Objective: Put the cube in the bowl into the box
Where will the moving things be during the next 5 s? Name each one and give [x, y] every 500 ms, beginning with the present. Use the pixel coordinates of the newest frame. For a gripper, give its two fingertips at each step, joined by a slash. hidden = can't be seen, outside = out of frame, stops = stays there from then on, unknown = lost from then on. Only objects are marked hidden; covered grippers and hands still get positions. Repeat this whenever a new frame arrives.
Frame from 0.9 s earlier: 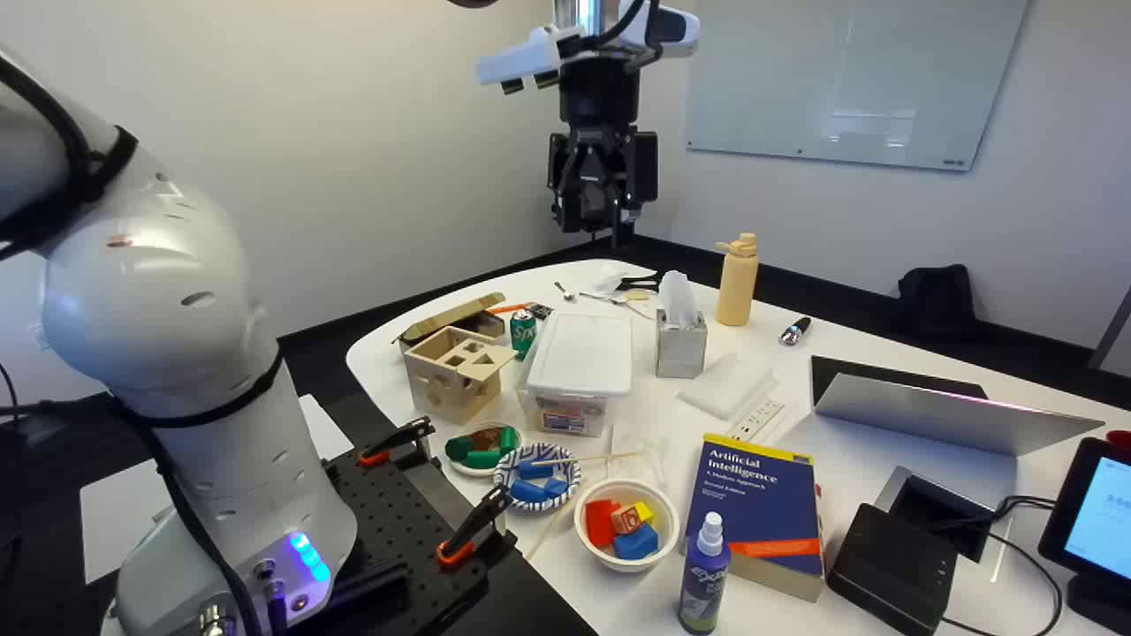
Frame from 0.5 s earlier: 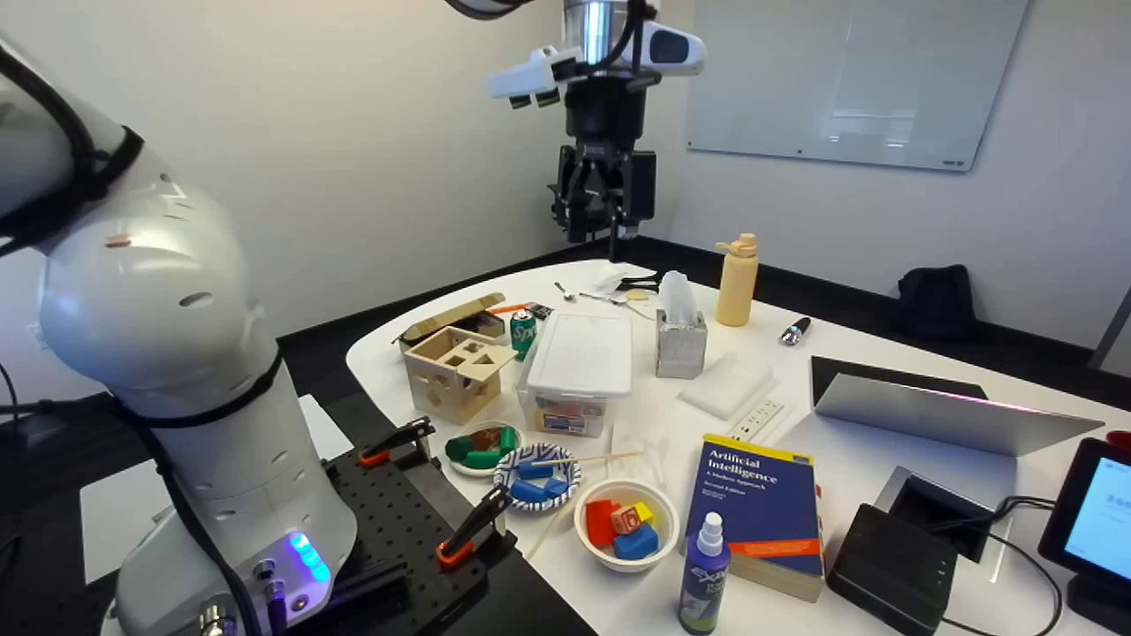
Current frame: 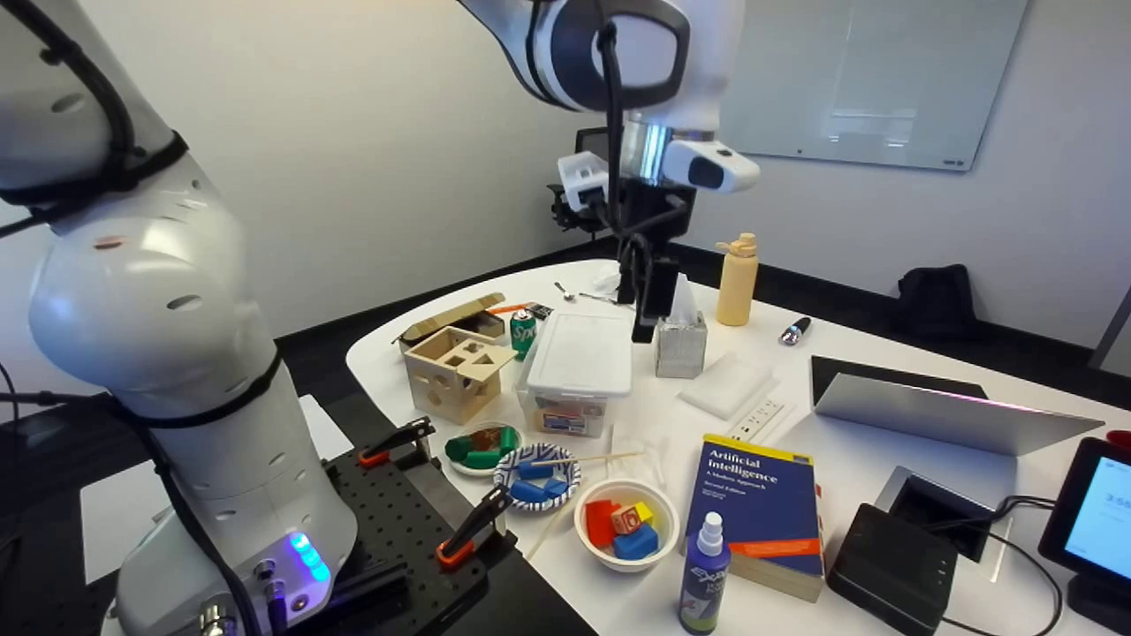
wooden letter cube: [626, 519] [626, 519] [626, 519] [626, 519] [626, 519] [626, 519] [626, 519] [625, 520] [624, 516] [623, 479] [594, 419]
gripper: [644, 340]/[627, 304] [616, 439]/[630, 391] [601, 488]/[631, 439] [596, 512]/[631, 468] [612, 536]/[648, 494] [620, 543]/[655, 503] [620, 542]/[655, 503] [613, 545]/[648, 508] [620, 536]/[635, 520] [633, 511]/[644, 496] [602, 432]/[604, 417]

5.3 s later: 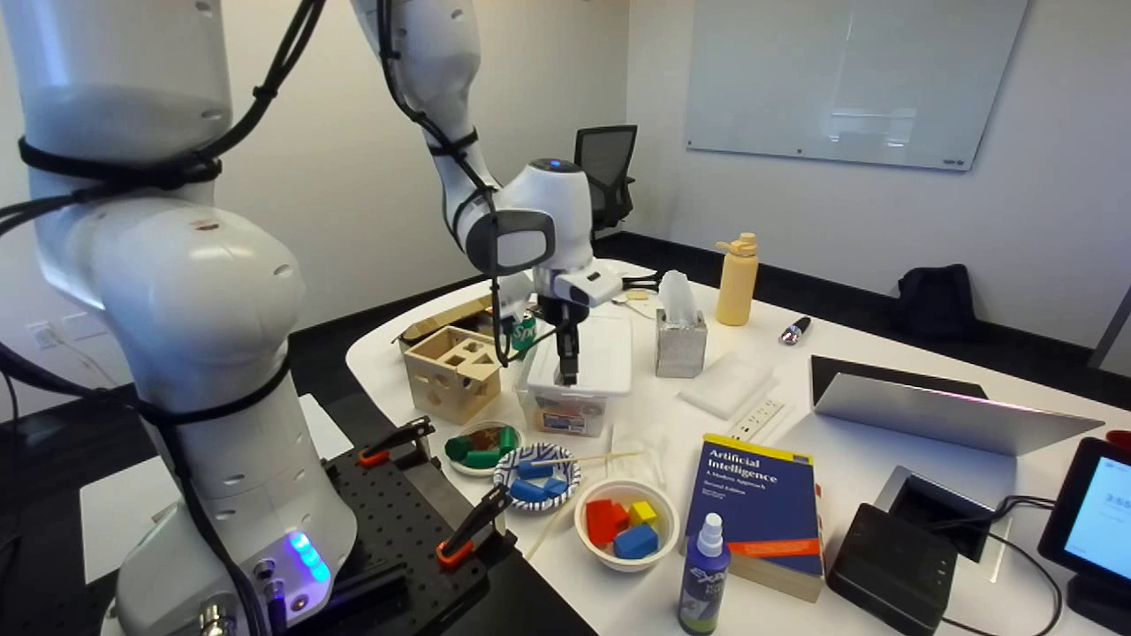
wooden letter cube: [565, 376] [501, 315] [455, 302] [450, 318] [447, 339] [448, 346] [451, 349] stops
gripper: [573, 384]/[572, 372] [508, 310]/[501, 301] [459, 303]/[450, 296] [460, 317]/[450, 310] [460, 342]/[450, 335] [455, 350]/[445, 344] [461, 348]/[451, 342] stops

